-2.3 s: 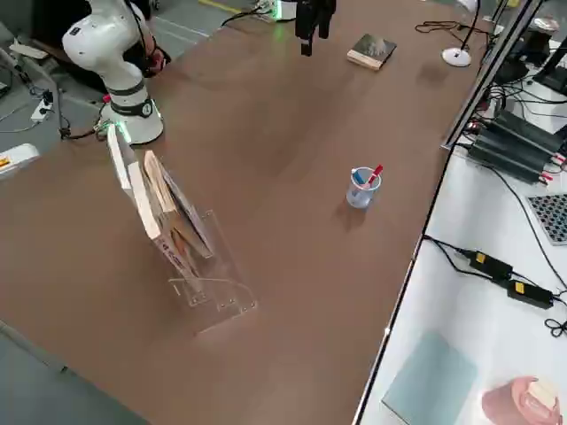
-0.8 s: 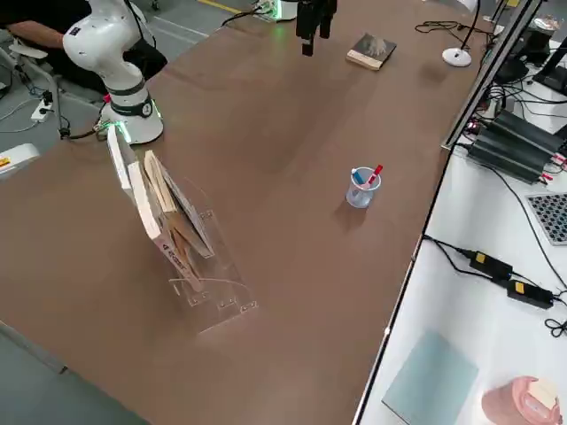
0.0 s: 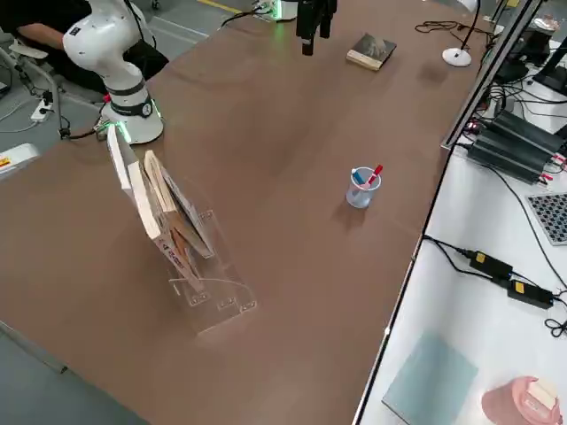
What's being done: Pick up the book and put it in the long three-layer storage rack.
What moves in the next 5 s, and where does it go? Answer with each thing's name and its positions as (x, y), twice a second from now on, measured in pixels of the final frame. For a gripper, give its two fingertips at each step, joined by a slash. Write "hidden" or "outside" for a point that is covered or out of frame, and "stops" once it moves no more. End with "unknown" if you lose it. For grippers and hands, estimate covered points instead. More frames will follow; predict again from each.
robot's left gripper: outside outside outside outside/(409, 8) (399, 9)/(403, 19) (394, 17)/(395, 28) (394, 21)/(394, 33) (394, 24)/(392, 37) (392, 28)/(390, 40) stops

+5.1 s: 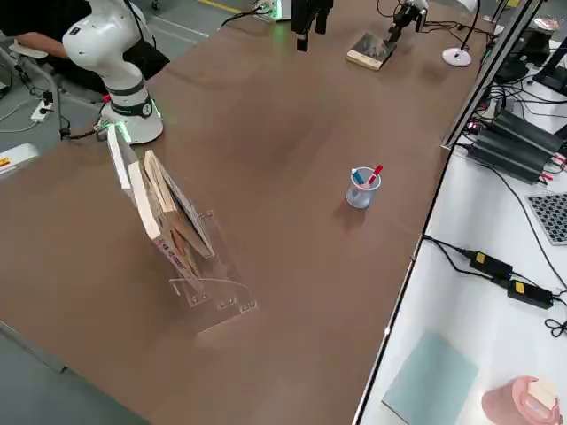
dark-covered book: (371, 51) (371, 51) (371, 51) (371, 51) (370, 52) (370, 52) (369, 52) (371, 50) (375, 48) (379, 39) (383, 29)
robot's left gripper: (390, 31)/(388, 43) (389, 33)/(387, 45) (389, 34)/(387, 46) (389, 36)/(387, 48) (388, 39)/(386, 49) (386, 43)/(386, 48) (385, 46)/(385, 47) (386, 46)/(386, 46) (392, 39)/(392, 39) (398, 31)/(398, 31) (403, 23)/(403, 23)
robot's right gripper: (303, 50)/(320, 34) (303, 50)/(320, 34) (301, 50)/(318, 34) (299, 52)/(317, 36) (296, 55)/(313, 39) (297, 54)/(314, 37) (296, 56)/(313, 39) (298, 55)/(315, 36) (297, 55)/(313, 35) stops

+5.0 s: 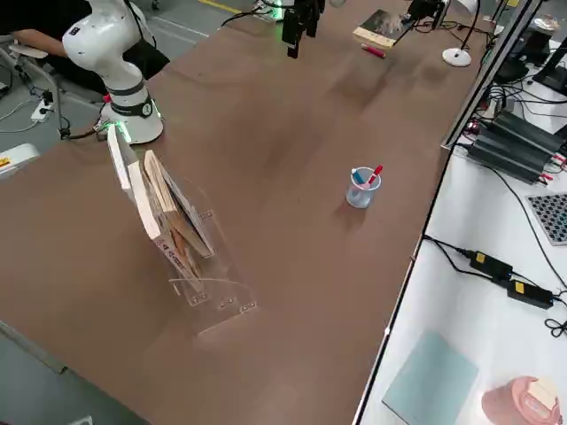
dark-covered book: (383, 29) (384, 30) (381, 34) (375, 38) (369, 42) (367, 46) (365, 49) stops
robot's left gripper: (403, 23)/(403, 23) (405, 24)/(405, 24) (404, 28)/(404, 28) (394, 36)/(394, 37) (390, 41)/(390, 41) (386, 46)/(386, 46) stops
robot's right gripper: (293, 56)/(310, 37) (293, 57)/(309, 37) (293, 60)/(310, 40) (296, 65)/(312, 46) (296, 65)/(312, 46) (296, 65)/(312, 46) (304, 67)/(320, 45) (320, 73)/(337, 46) (322, 76)/(340, 45) (329, 81)/(346, 48) (338, 78)/(353, 46)

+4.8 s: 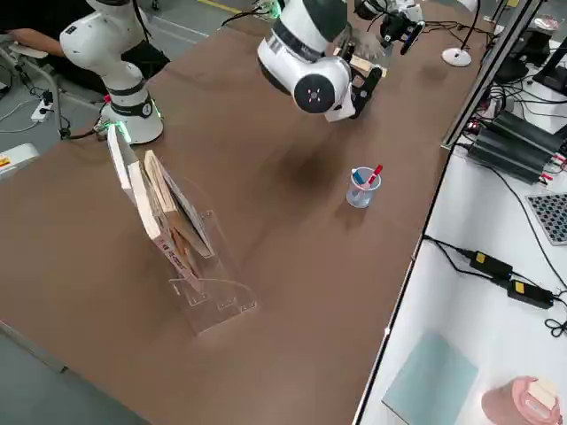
robot's right gripper: (334, 82)/(350, 49) (341, 79)/(355, 48) (339, 99)/(351, 71) (343, 95)/(355, 69) (340, 90)/(353, 64) (341, 86)/(354, 60) (340, 79)/(353, 55) (340, 72)/(354, 48) (342, 67)/(355, 41) (343, 69)/(354, 43) (342, 72)/(353, 46)

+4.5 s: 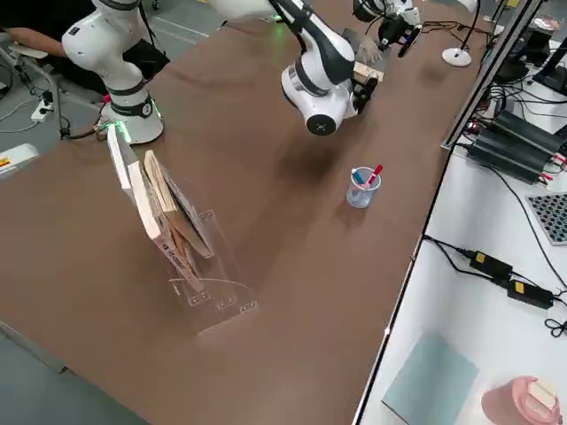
dark-covered book: (361, 55) (362, 55) (363, 56) (364, 56) (363, 59) (352, 74) (340, 92) (324, 112) (298, 136) (272, 161) (252, 181)
robot's left gripper: (381, 51)/(381, 52) (382, 52)/(382, 52) (384, 52)/(384, 52) (384, 52)/(384, 52) (383, 49)/(381, 52) (391, 41)/(380, 58) (395, 40)/(385, 59) (406, 33)/(405, 45) (414, 21)/(421, 25) (422, 3)/(429, 3) outside
robot's right gripper: (343, 69)/(354, 43) (342, 72)/(353, 46) (342, 65)/(350, 48) (345, 57)/(348, 52) (346, 54)/(349, 50) (334, 73)/(338, 68) (323, 88)/(328, 83) (309, 101)/(315, 97) (284, 120)/(290, 117) (255, 141)/(262, 138) (238, 159)/(245, 156)

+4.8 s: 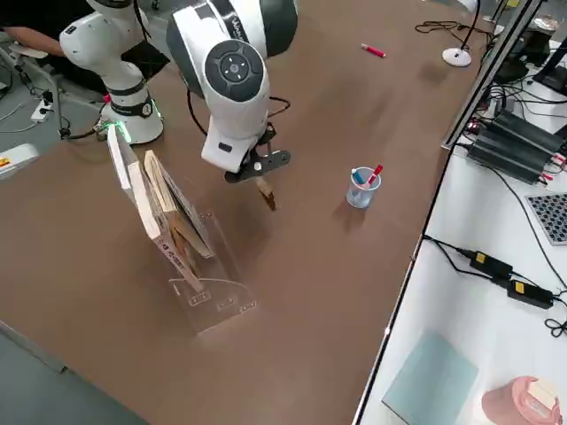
dark-covered book: (256, 175) (245, 191) (234, 206) (226, 217) (222, 219) (220, 220) (219, 226) (219, 231) (218, 235) (217, 238) (218, 241)
robot's right gripper: (243, 152)/(249, 149) (232, 168)/(239, 165) (216, 185)/(223, 182) (215, 188)/(222, 185) (214, 188)/(221, 186) (212, 189)/(220, 187) (209, 194)/(217, 192) (210, 201)/(218, 200) (209, 205)/(217, 204) (208, 209)/(215, 207) (209, 213)/(216, 211)

